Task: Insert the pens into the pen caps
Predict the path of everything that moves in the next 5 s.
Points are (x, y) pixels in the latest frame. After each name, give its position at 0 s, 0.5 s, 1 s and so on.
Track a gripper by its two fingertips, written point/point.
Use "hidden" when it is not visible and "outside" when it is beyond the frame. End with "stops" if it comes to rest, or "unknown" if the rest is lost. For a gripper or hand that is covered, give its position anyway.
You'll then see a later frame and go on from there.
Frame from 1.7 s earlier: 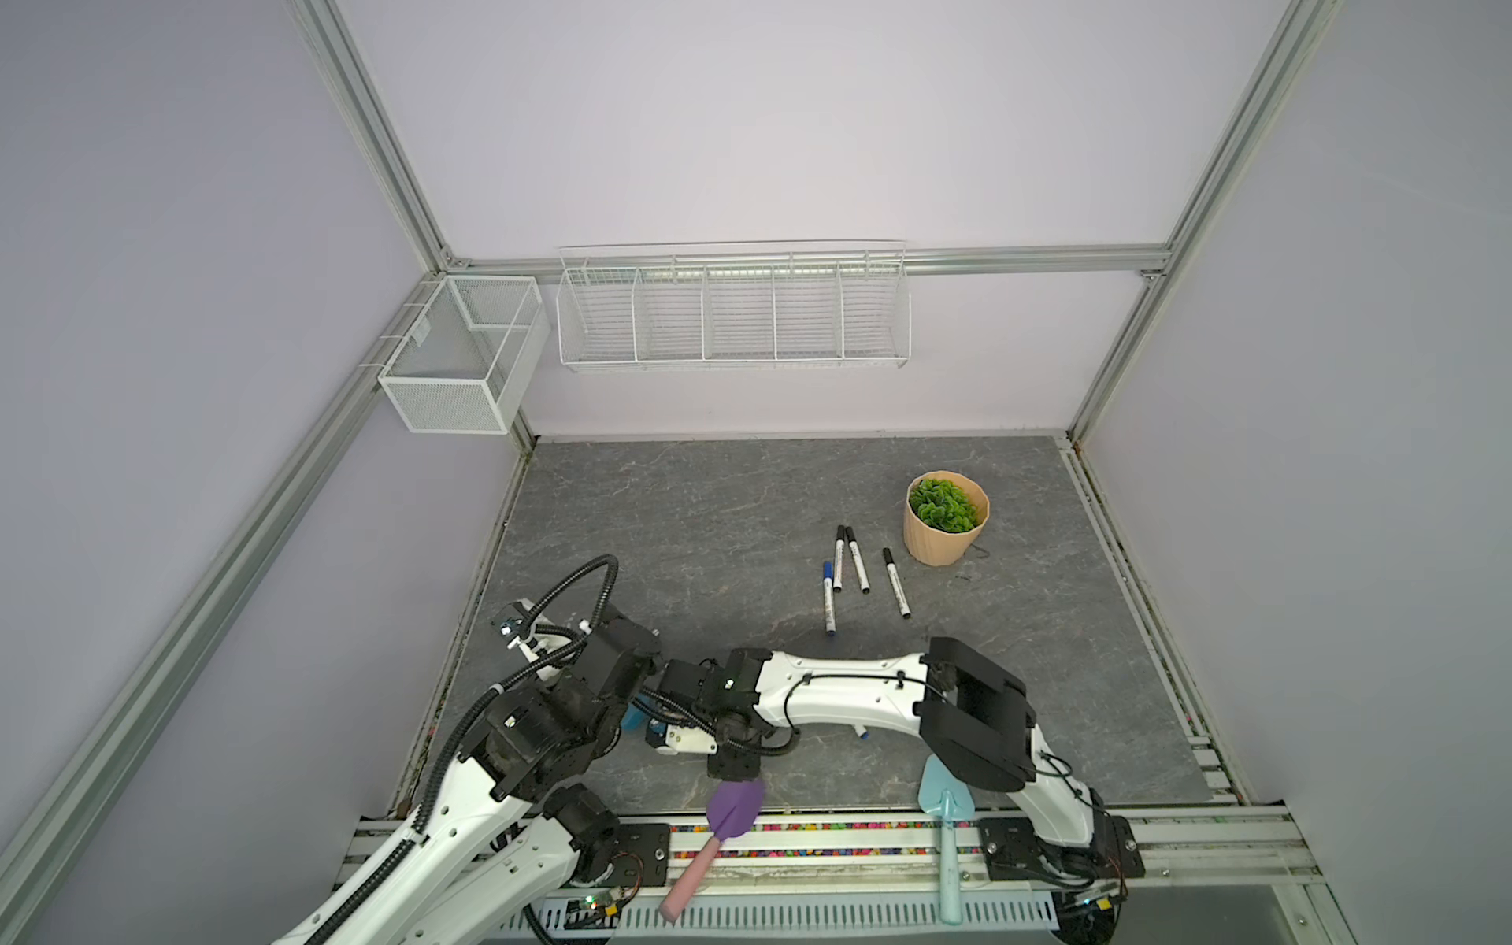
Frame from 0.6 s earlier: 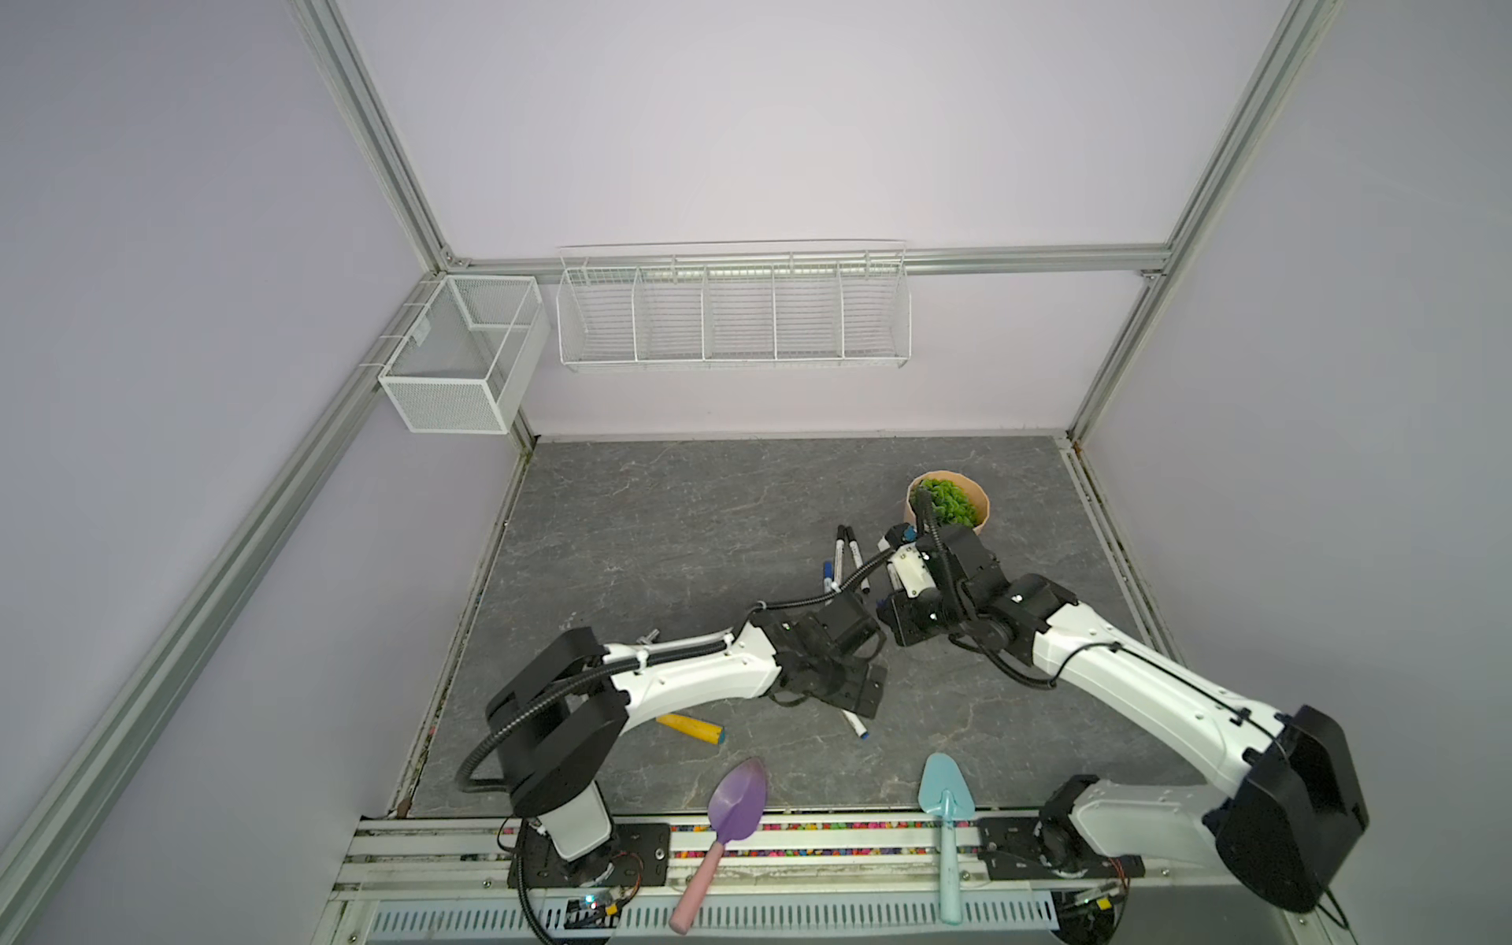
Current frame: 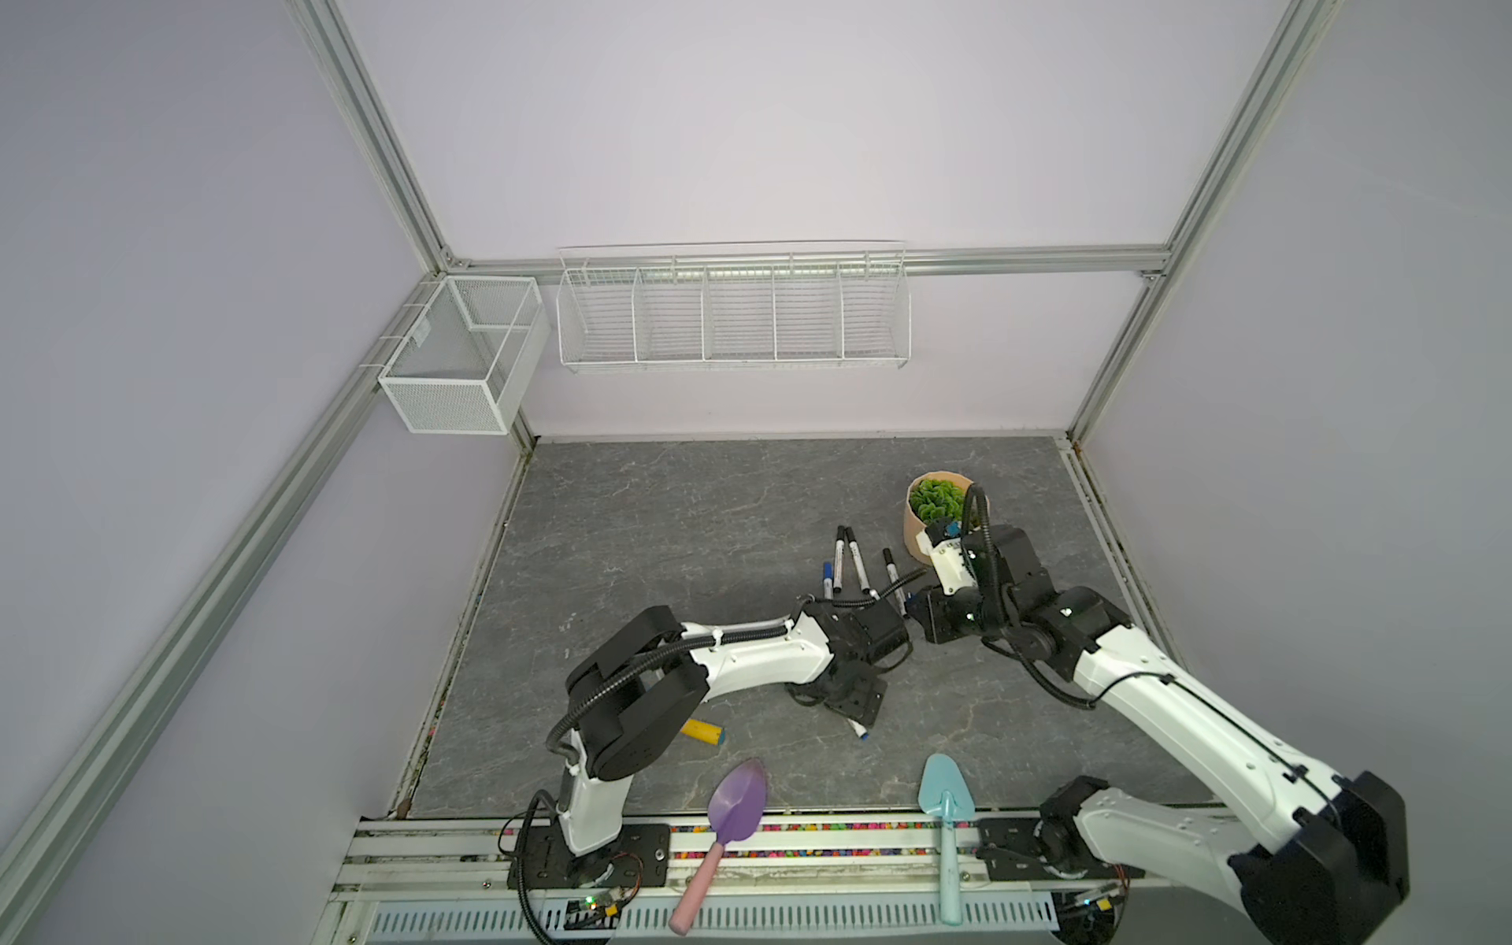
white marker pen: (843, 706) (821, 711) (798, 715) (780, 722) (784, 727) hidden hidden hidden hidden hidden hidden
left gripper: (843, 718)/(862, 711) (818, 716)/(837, 712) (793, 713)/(812, 713) (772, 717)/(791, 721) (775, 729)/(793, 731) (751, 687)/(769, 684) (734, 657)/(750, 650) stops
right gripper: (910, 610)/(919, 628) (907, 607)/(916, 624) (905, 604)/(912, 620) (903, 602)/(910, 617) (890, 627)/(901, 641) (844, 674)/(862, 687) (816, 703)/(839, 716) (832, 691)/(854, 704) (847, 681)/(866, 693) (838, 694)/(858, 706) (830, 708)/(851, 720)

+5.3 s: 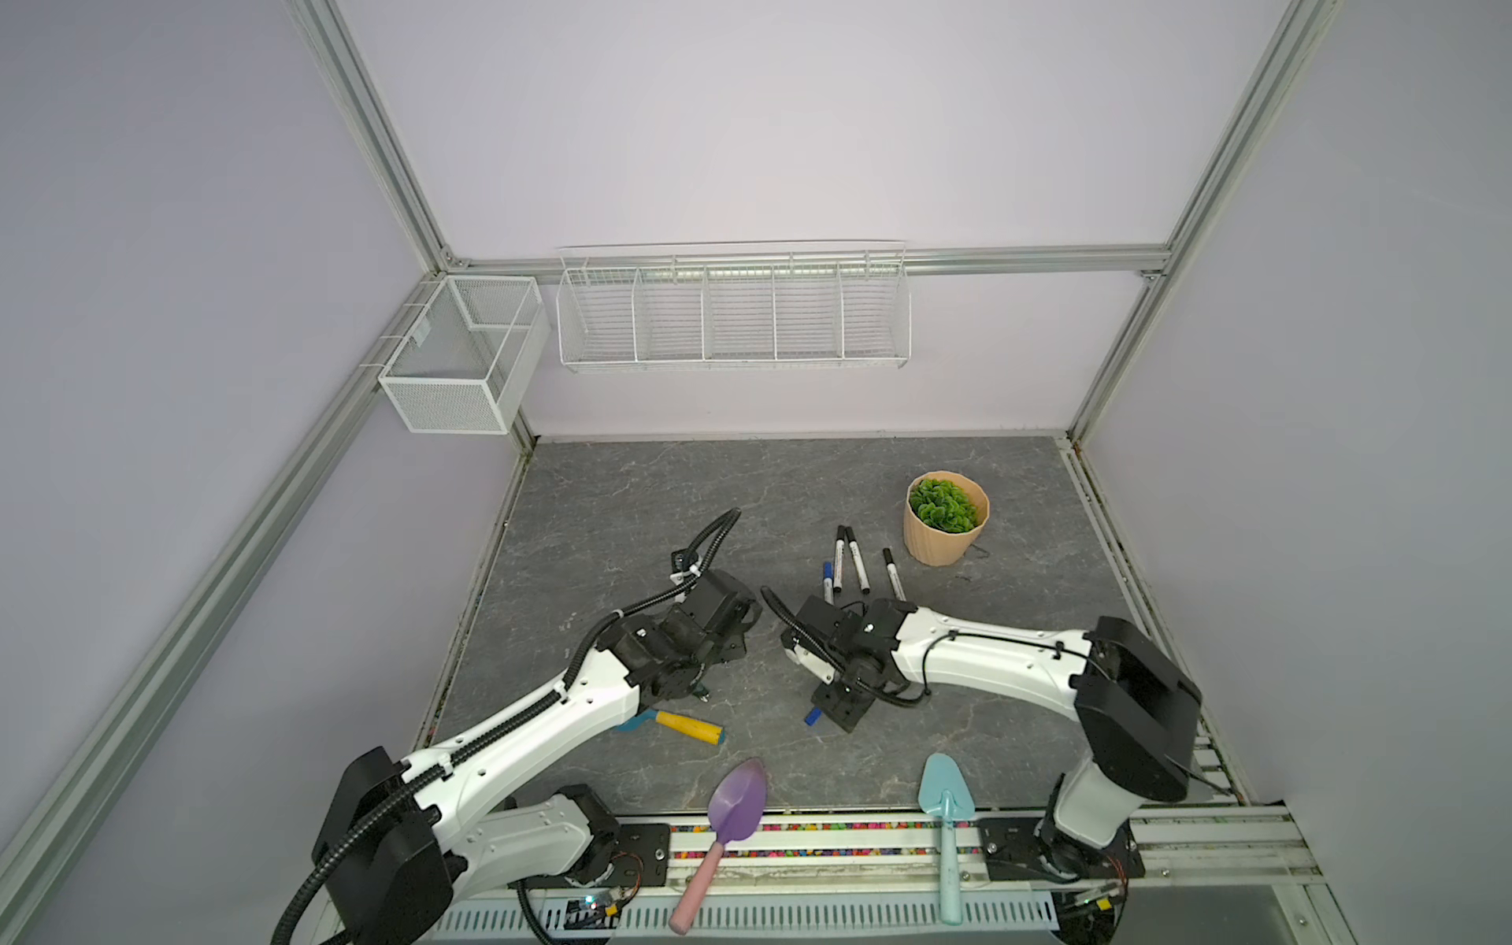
white marker pen: hidden hidden hidden hidden hidden (787, 669) (789, 661) (799, 626) (801, 617) stops
blue pen cap: (813, 716) hidden hidden hidden hidden hidden hidden (855, 574) (829, 546) (817, 565) (814, 567)
left gripper: (725, 659)/(742, 652) (722, 660)/(739, 653) (715, 662)/(732, 655) (716, 667)/(733, 660) (743, 678)/(761, 675) (775, 677)/(791, 683) (778, 674)/(794, 678) (791, 642)/(806, 645) stops
right gripper: (824, 716)/(846, 728) (807, 727)/(830, 739) (785, 713)/(807, 726) (782, 696)/(803, 709) (830, 662)/(845, 673) (862, 626)/(874, 635) (867, 616)/(878, 626) (855, 577)/(861, 589) (827, 539)/(829, 550) (812, 546)/(816, 558) (807, 549)/(812, 561)

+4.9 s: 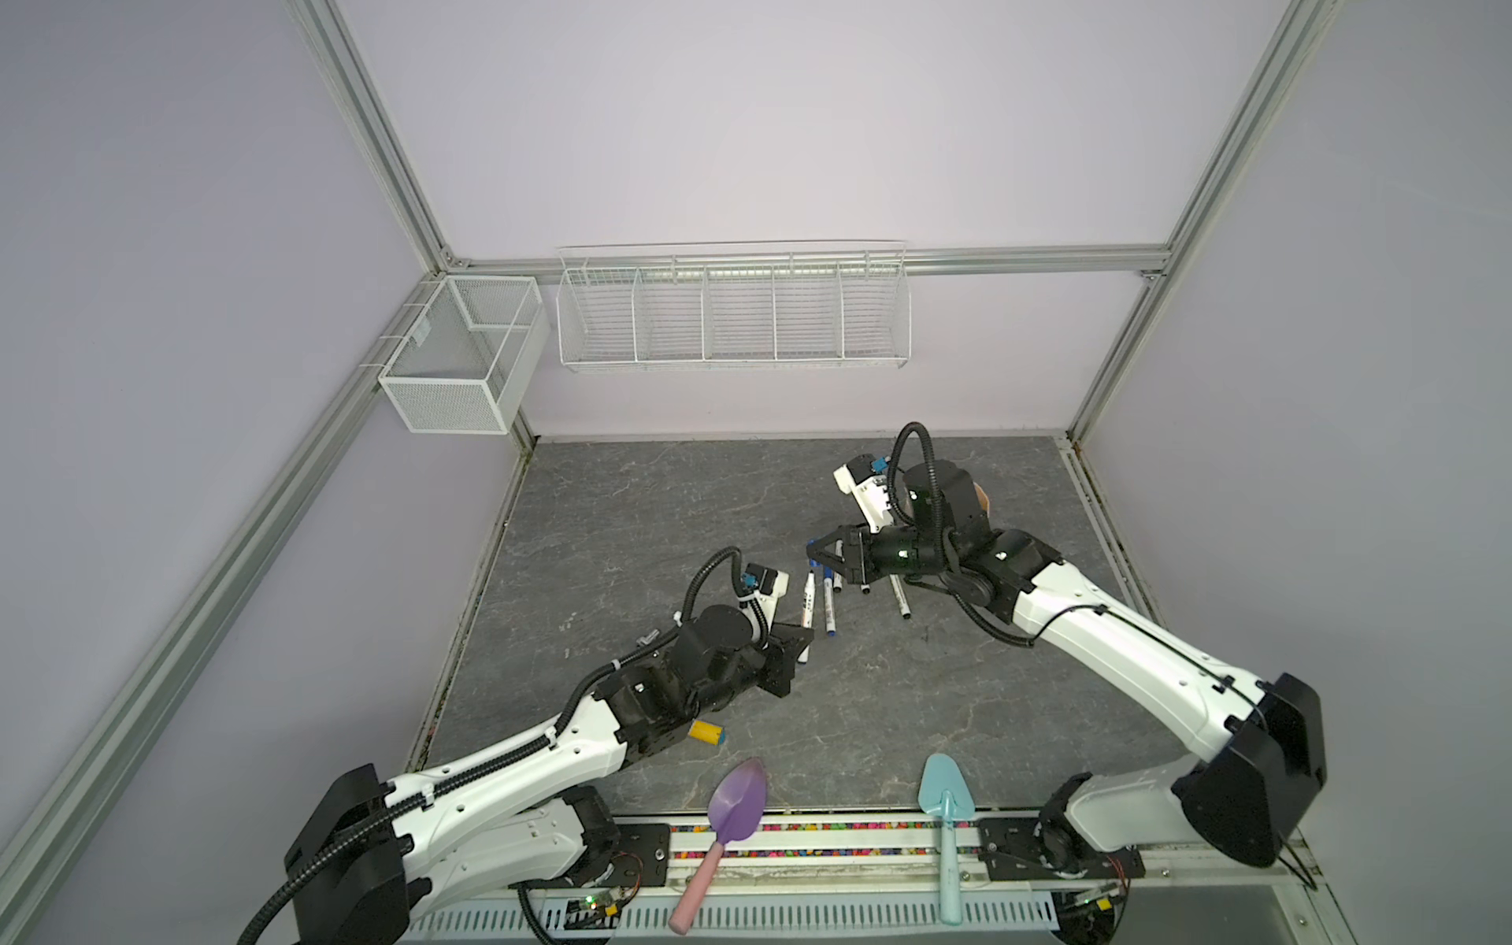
right gripper: (808, 548)/(813, 560) (803, 553)/(808, 565) (803, 559)/(808, 571) (802, 564)/(807, 576) (803, 570)/(807, 582) (816, 580)/(816, 593) (823, 575)/(823, 591) (803, 578)/(803, 595) stops

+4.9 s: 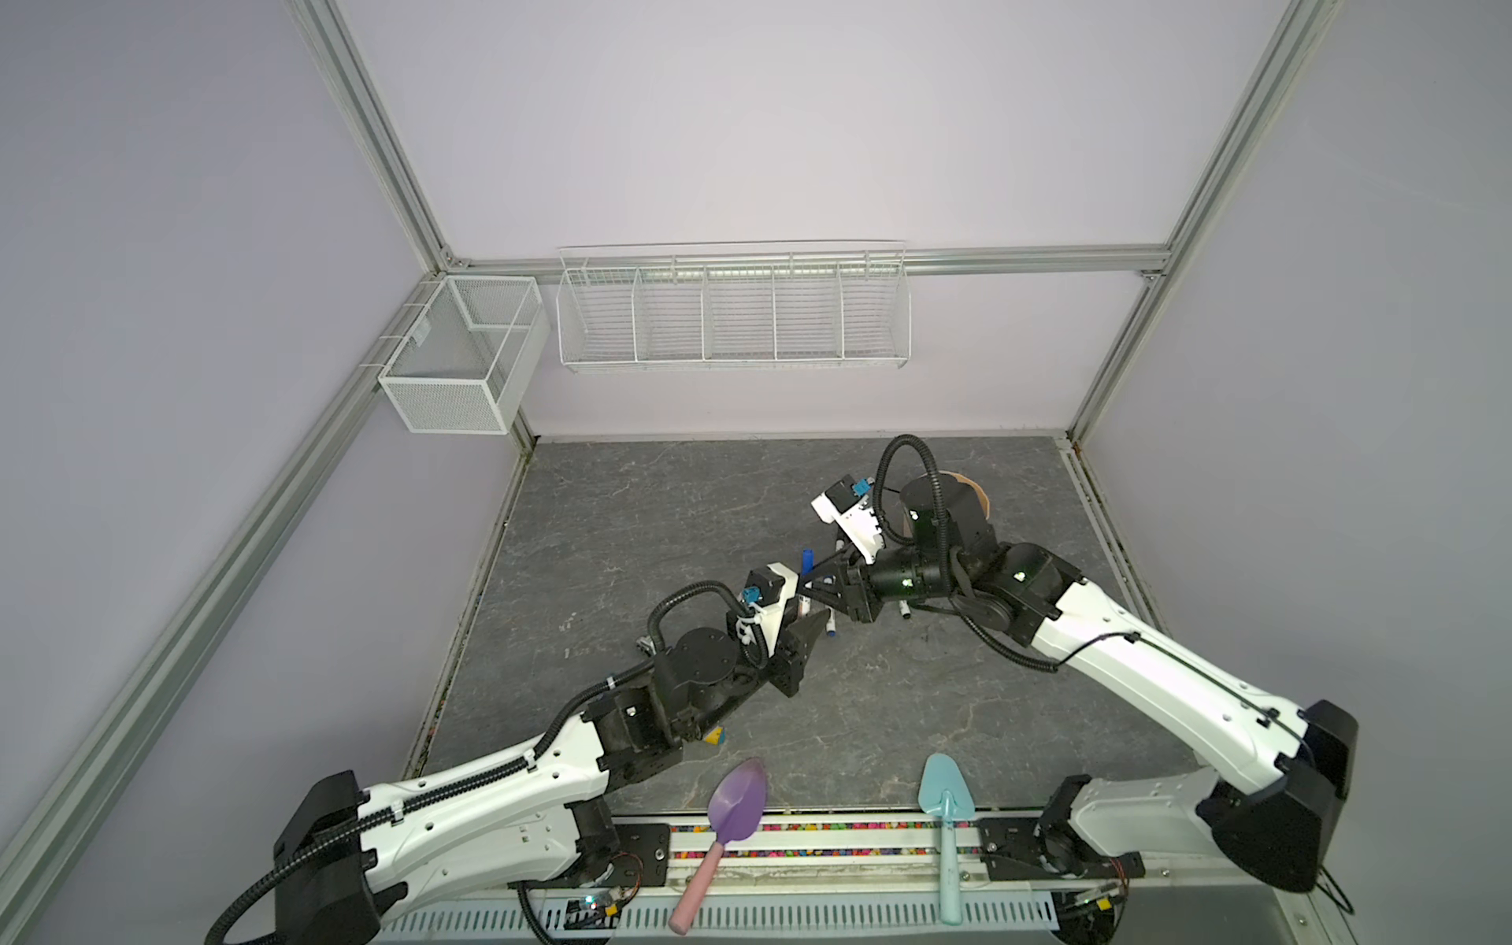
white marker pen: (803, 602) (803, 595) (813, 598) (821, 599) (829, 581) (832, 574) (827, 577) (815, 580) (808, 593) stops
blue pen cap: (808, 560) (822, 565) (830, 563) (834, 560) (843, 543) (846, 536) (841, 541) (829, 548) (819, 556) stops
left gripper: (796, 614)/(822, 617) (796, 605)/(820, 612) (805, 606)/(827, 612) (811, 607)/(830, 612) (813, 600)/(829, 605) (820, 581)/(839, 586) (815, 584)/(833, 589) (803, 589)/(820, 594) stops
right gripper: (803, 576)/(801, 591) (808, 574)/(806, 591) (804, 559)/(803, 574) (799, 543)/(800, 557) (813, 529)/(815, 543) (815, 517)/(817, 532) (811, 525)/(814, 539) (800, 528)/(808, 543) (806, 540)/(815, 557) (804, 532)/(812, 550) (839, 536)/(847, 555)

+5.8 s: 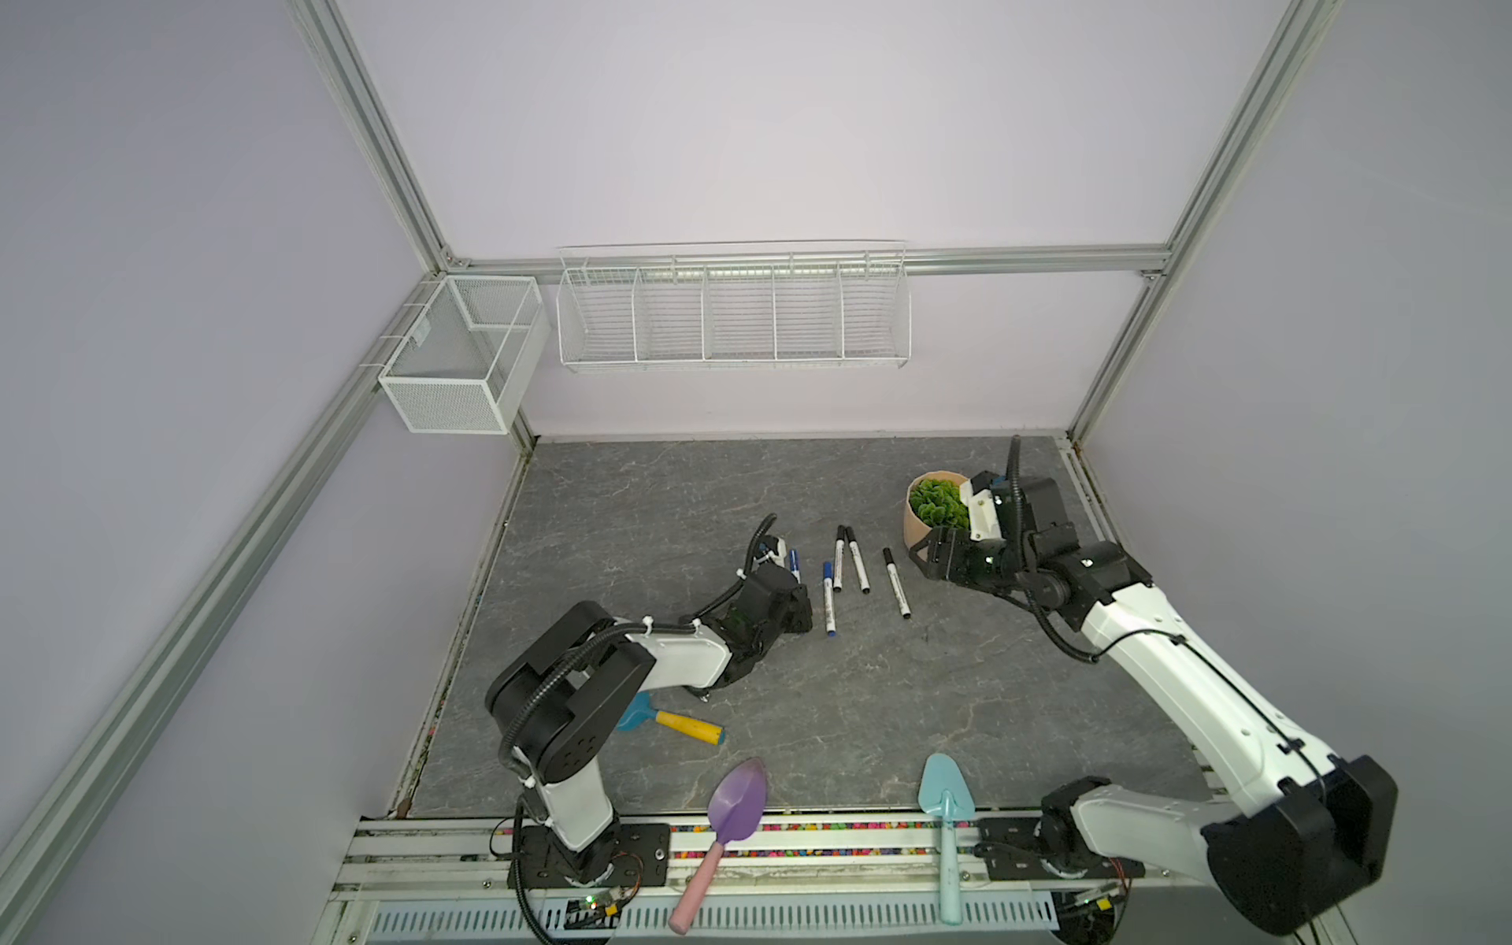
white marker pen: (798, 598) (812, 604) (823, 604) (831, 596) (836, 590) (846, 585) (865, 588) (872, 599) stops
blue pen cap: (794, 562) (809, 567) (819, 566) (831, 558) (839, 552) (846, 549) (860, 554) (866, 568) stops
left gripper: (791, 605)/(808, 605) (805, 606)/(822, 606) (816, 604)/(832, 604) (823, 598)/(839, 597) (826, 595)/(842, 593) (827, 604)/(842, 593) (803, 619)/(812, 588) (741, 619)/(748, 582) (690, 608)/(704, 584) (640, 597)/(660, 587) (609, 591)/(633, 588)
right gripper: (910, 548)/(921, 569) (926, 551)/(937, 573) (921, 560)/(932, 581) (868, 589)/(879, 605) (832, 608)/(841, 619) (840, 606)/(851, 616) (859, 614)/(871, 619) (885, 622)/(899, 625) (929, 619)/(943, 624) (973, 616)/(987, 622) (999, 614)/(1013, 621)

